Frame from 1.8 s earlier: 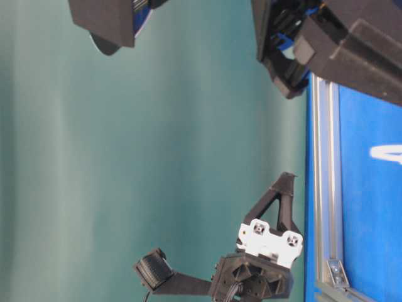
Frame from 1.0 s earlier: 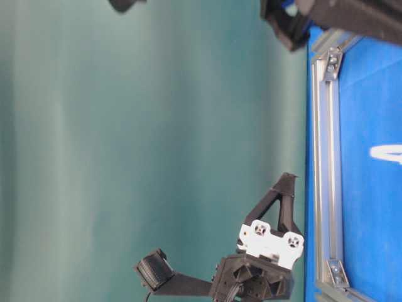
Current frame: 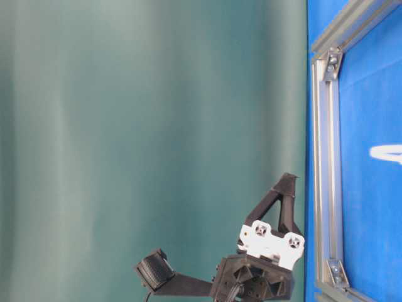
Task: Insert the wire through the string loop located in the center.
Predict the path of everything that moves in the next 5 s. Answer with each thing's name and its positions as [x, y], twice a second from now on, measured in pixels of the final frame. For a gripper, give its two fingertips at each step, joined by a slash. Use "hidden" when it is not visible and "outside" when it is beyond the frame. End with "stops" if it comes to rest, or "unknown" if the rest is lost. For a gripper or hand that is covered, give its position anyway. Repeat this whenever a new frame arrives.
black USB cable: hidden hidden [388, 92] [387, 92] [387, 93] [387, 94] [390, 105] [392, 128] [393, 148] [394, 169] [394, 169]
left gripper: [296, 176]/[293, 174] [297, 175]/[293, 174] [298, 175]/[294, 174] [298, 175]/[294, 174] [298, 175]/[294, 174] [298, 175]/[294, 174] [298, 175]/[294, 174] [299, 175]/[295, 174] [301, 174]/[297, 172] [304, 172]/[299, 171] [328, 194]/[323, 191]
right gripper: outside outside [388, 40]/[379, 46] [387, 40]/[379, 46] [387, 41]/[378, 47] [387, 42]/[379, 48] [392, 60]/[383, 66] [396, 95]/[388, 100] [398, 119]/[389, 123] [400, 143]/[390, 145] [400, 143]/[390, 145]

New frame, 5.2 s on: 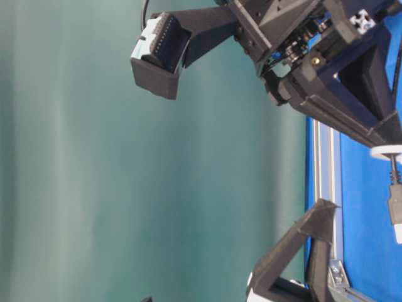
black USB cable: [394, 169] [394, 169] [395, 169] [395, 165] [395, 158] stops
left gripper: [335, 204]/[329, 201] [354, 216]/[345, 211] [361, 214]/[341, 206] [374, 214]/[354, 202] [398, 219]/[389, 204] [401, 218]/[396, 202] [401, 218]/[396, 202] [401, 217]/[397, 203] [401, 214]/[398, 206] stops

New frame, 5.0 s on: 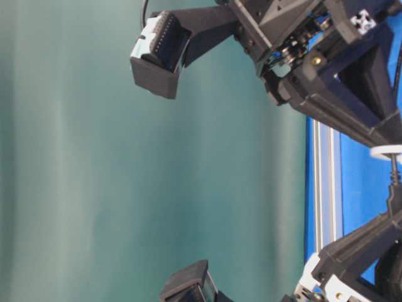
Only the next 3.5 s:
black USB cable: [394, 157] [392, 157] [388, 177] [391, 241] [396, 275] [399, 284] hidden hidden
left gripper: [401, 212]/[399, 209] [401, 212]/[398, 209] [401, 239]/[396, 235] outside outside outside outside outside
right gripper: [401, 142]/[391, 145] [401, 129]/[383, 147] [401, 127]/[383, 145] [401, 123]/[391, 143] [401, 123]/[392, 143] [401, 121]/[393, 142] [401, 118]/[397, 140] [401, 115]/[400, 138]

